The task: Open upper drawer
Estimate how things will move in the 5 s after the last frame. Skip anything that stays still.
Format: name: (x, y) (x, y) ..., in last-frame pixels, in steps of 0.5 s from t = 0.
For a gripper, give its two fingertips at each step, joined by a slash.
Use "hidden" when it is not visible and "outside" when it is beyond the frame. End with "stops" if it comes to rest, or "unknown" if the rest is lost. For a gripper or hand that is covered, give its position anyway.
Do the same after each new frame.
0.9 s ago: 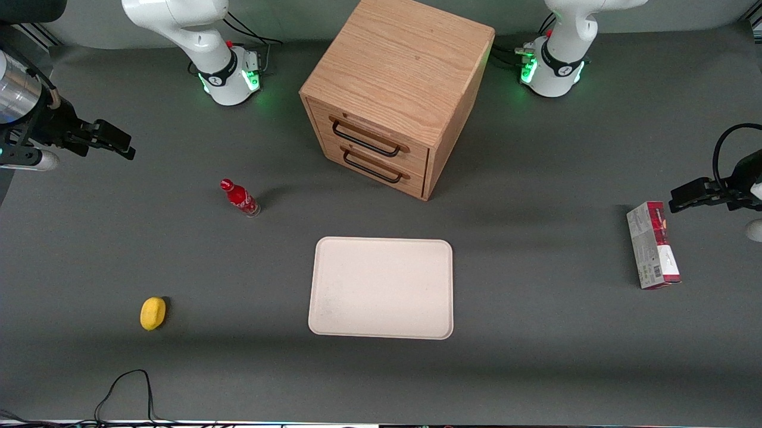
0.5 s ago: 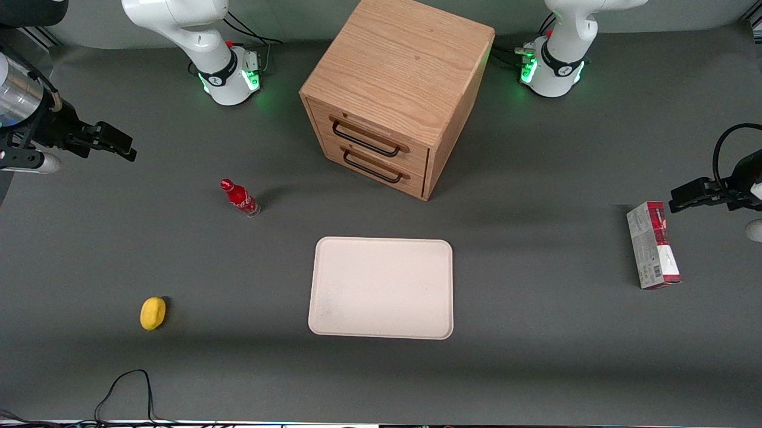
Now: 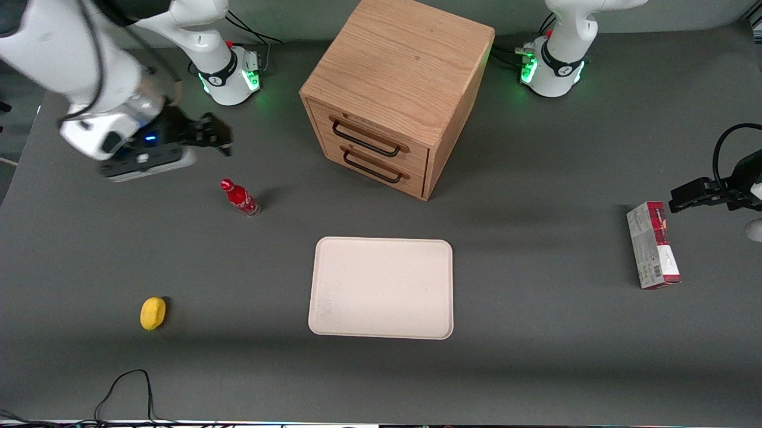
wooden upper drawer with black handle: (391, 93) (391, 93) (391, 93) (391, 93) (391, 93) (384, 106) (364, 140) (347, 174) stops
left gripper: (229, 155)/(230, 144) (316, 98)/(305, 84) (352, 111)/(335, 100) (366, 127)/(348, 119) (366, 138)/(357, 133) (359, 154)/(350, 149) (338, 191)/(330, 187) (313, 219)/(300, 212) (282, 227)/(274, 216) (185, 211)/(182, 200) (139, 163)/(141, 155)

